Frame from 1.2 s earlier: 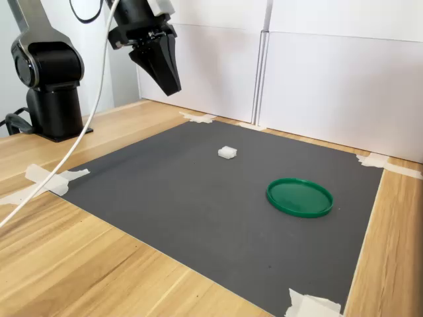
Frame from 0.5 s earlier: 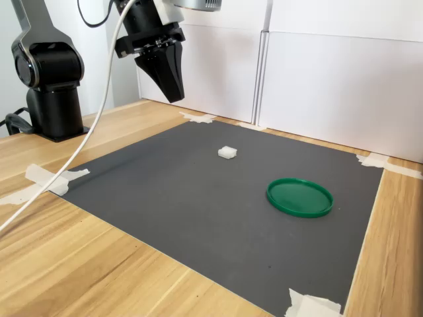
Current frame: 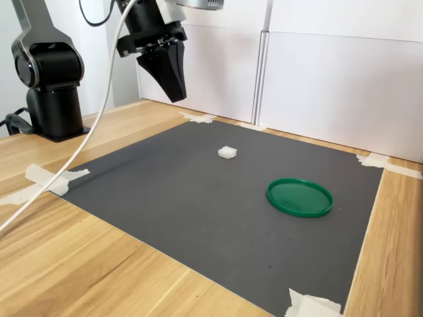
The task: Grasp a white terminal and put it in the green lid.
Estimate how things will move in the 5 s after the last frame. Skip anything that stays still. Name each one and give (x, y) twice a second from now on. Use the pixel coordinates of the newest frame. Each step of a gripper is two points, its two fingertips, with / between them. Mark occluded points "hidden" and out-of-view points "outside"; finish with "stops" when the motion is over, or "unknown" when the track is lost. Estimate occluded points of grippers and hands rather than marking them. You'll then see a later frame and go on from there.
gripper: (180, 102)/(180, 102) (208, 105)/(208, 105) (235, 120)/(235, 120) (259, 100)/(259, 100) (229, 86)/(229, 86) (199, 92)/(224, 99) (206, 97)/(234, 105) (216, 110)/(237, 122) (212, 129)/(234, 139) (214, 138)/(243, 147) (211, 137)/(241, 147)

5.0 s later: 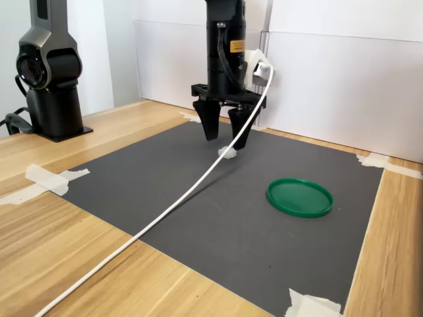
white terminal block: (227, 153) (227, 153) (227, 153) (247, 157) (272, 163) (297, 169) (297, 188) (296, 192) stops
gripper: (211, 137)/(241, 147) (210, 148)/(240, 160) (219, 152)/(233, 158) (239, 135)/(253, 140) (283, 96)/(301, 100) (286, 165)/(299, 176) (287, 183)/(302, 195) (283, 172)/(305, 190) outside outside (150, 68)/(150, 68)

